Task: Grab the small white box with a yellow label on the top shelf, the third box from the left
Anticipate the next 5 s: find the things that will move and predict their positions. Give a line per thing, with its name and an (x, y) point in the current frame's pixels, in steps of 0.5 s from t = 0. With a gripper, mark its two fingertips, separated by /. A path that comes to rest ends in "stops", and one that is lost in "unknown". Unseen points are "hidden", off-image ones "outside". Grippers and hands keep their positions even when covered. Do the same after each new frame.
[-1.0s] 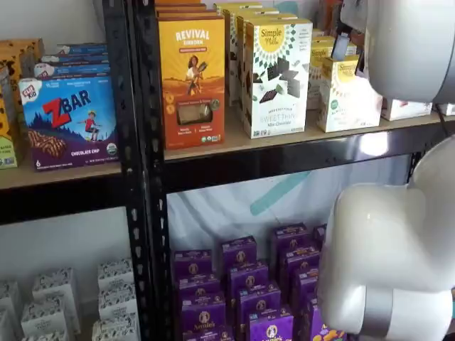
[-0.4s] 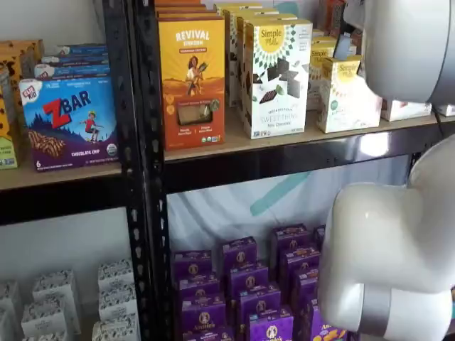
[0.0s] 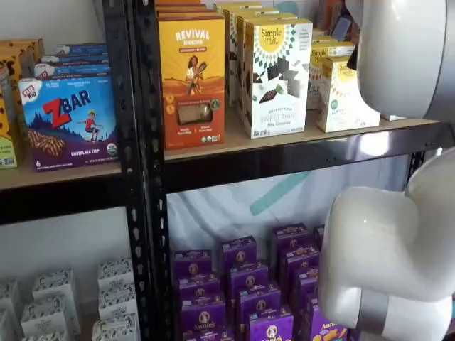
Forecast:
small white box with yellow label: (350, 94) (350, 94) (350, 94) (350, 94) (350, 94) (351, 94) (352, 94) (353, 94) (356, 94) (359, 92) (363, 102)
robot gripper: (338, 40)/(353, 68) (342, 47)/(357, 75) (341, 56)/(360, 81) (343, 63)/(363, 87) (343, 65)/(363, 90) (345, 69)/(361, 89) (347, 72)/(359, 88) (350, 75)/(358, 87) (352, 75)/(360, 87) (357, 71)/(365, 83) (361, 81)/(370, 94)

